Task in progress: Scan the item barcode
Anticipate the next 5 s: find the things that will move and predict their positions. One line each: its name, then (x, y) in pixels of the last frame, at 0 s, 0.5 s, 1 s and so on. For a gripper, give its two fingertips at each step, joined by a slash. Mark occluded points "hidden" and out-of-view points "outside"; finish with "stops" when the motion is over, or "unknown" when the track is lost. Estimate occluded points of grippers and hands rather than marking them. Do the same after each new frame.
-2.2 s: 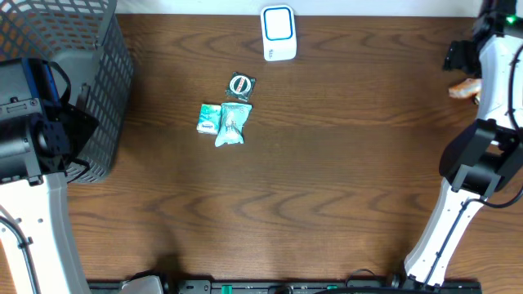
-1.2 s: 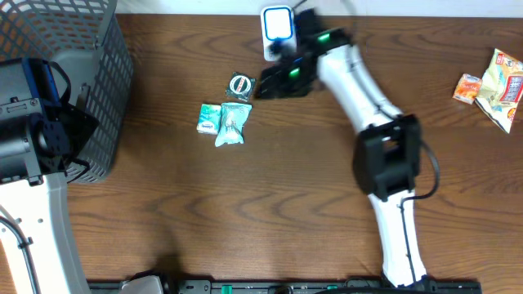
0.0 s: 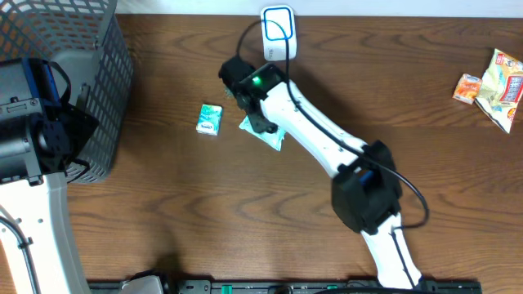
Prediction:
teal wipes packet: (264, 131) (269, 122) (272, 123) (272, 134) (267, 143) (279, 153) (281, 153) (280, 154) (278, 158) (278, 160) (288, 155)
robot's right gripper: (267, 121)/(286, 112) (251, 139)/(262, 124) (267, 128)/(268, 126) (267, 132)/(267, 132) (262, 149)/(262, 149) (305, 142)/(313, 144) (299, 141)/(302, 141) (285, 153)/(285, 153) (283, 159)/(283, 159) (272, 168)/(272, 168) (305, 144)/(305, 143)

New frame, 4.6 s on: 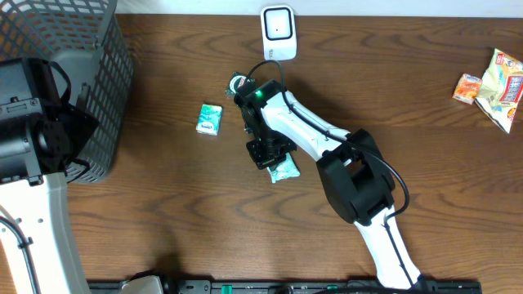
teal wipes packet: (278, 160) (290, 154) (290, 154) (290, 154) (279, 152) (279, 152) (279, 152) (275, 153) (271, 144) (271, 144) (267, 148)
robot's right gripper: (272, 170)/(272, 170) (311, 140)/(314, 139) (307, 173)/(307, 173) (315, 168)/(315, 168) (305, 136)/(305, 136) (308, 145)/(308, 145) (287, 170)/(287, 170) (290, 159)/(291, 159) (282, 127)/(299, 124) (272, 132)/(296, 135) (263, 145)/(266, 146)

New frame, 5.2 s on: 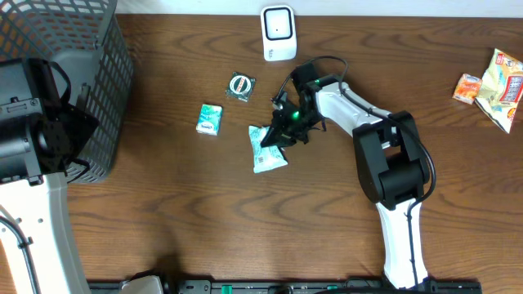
teal wipes packet: (267, 148) (284, 110) (284, 82) (283, 83) (281, 84) hidden hidden hidden (333, 140) (333, 140) (319, 106)
robot's right gripper: (264, 146)/(264, 146) (281, 104)/(281, 104) (281, 79)/(281, 79) (277, 83)/(277, 83) (278, 83)/(278, 83) (282, 87)/(282, 87) (333, 114)/(333, 114) (337, 132)/(346, 129) (302, 142)/(318, 139) (331, 136)/(345, 133) (334, 143)/(334, 142)

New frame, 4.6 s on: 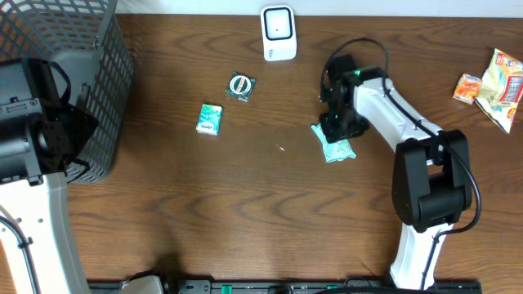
teal wipes packet: (333, 140) (315, 97) (297, 54) (279, 11) (274, 11) (351, 24) (438, 86) (442, 109) (439, 112) (455, 115) (463, 117)
robot's right gripper: (329, 140)/(342, 137) (330, 142)/(330, 142) (287, 67)/(287, 67) (288, 17)/(288, 17) (281, 18)/(281, 18) (363, 26)/(363, 25) (458, 67)/(479, 69) (407, 70)/(434, 80) (379, 99)/(387, 101) (425, 109)/(431, 111) (403, 98)/(416, 104)

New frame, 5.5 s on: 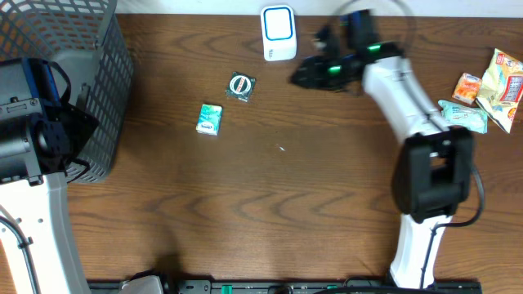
small teal tissue pack: (209, 119) (209, 119) (209, 119) hidden hidden hidden hidden (259, 123) (263, 119) (271, 114) (281, 108)
robot's right gripper: (287, 80)/(300, 82) (201, 111)/(216, 108) (229, 128)/(240, 126) (259, 124)/(273, 119) (246, 147)/(247, 147) (277, 130)/(284, 129) (262, 109)/(277, 111) (254, 122)/(270, 129) (262, 131)/(262, 131) (276, 114)/(276, 114) (279, 115)/(279, 115)

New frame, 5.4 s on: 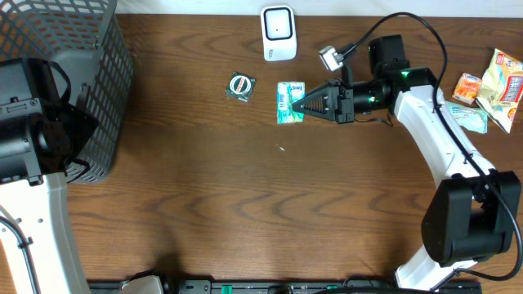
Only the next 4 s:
small teal tissue pack: (290, 103) (292, 102) (286, 106) (285, 107) (284, 110) (284, 115) (290, 88) (296, 66) hidden
robot's right gripper: (294, 106)/(294, 106) (294, 105)/(294, 105) (289, 109)/(289, 109) (288, 109)/(288, 109) (288, 113)/(288, 113) (288, 120)/(288, 120) (304, 127)/(304, 127) (303, 49)/(303, 49) (294, 4)/(294, 4)

